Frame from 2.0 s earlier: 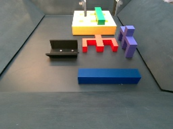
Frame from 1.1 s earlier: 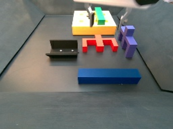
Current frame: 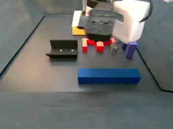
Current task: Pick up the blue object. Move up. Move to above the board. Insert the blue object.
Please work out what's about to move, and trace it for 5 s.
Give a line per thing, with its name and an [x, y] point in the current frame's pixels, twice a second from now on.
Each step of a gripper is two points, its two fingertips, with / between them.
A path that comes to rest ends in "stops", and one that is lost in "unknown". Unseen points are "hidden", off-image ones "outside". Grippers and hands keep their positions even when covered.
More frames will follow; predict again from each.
long blue bar: [109, 76] [109, 76] [109, 76] [109, 76] [109, 75] [108, 73] [108, 72] [109, 72] [108, 68] [113, 45] [124, 1]
gripper: [96, 41]/[110, 53] [98, 46]/[107, 61] [101, 55]/[108, 73] [102, 60]/[107, 78] [105, 63]/[108, 81] [106, 68]/[107, 76] [105, 66]/[107, 74] [106, 66]/[108, 74] [104, 65]/[105, 72] [109, 41]/[111, 49] outside

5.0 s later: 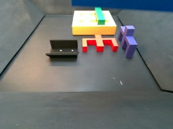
long blue bar: [124, 1] [135, 1] hidden hidden hidden hidden hidden hidden hidden [90, 8] [88, 12]
gripper: outside outside outside outside outside outside outside outside outside [86, 6]/[93, 7] [85, 9]/[92, 10]

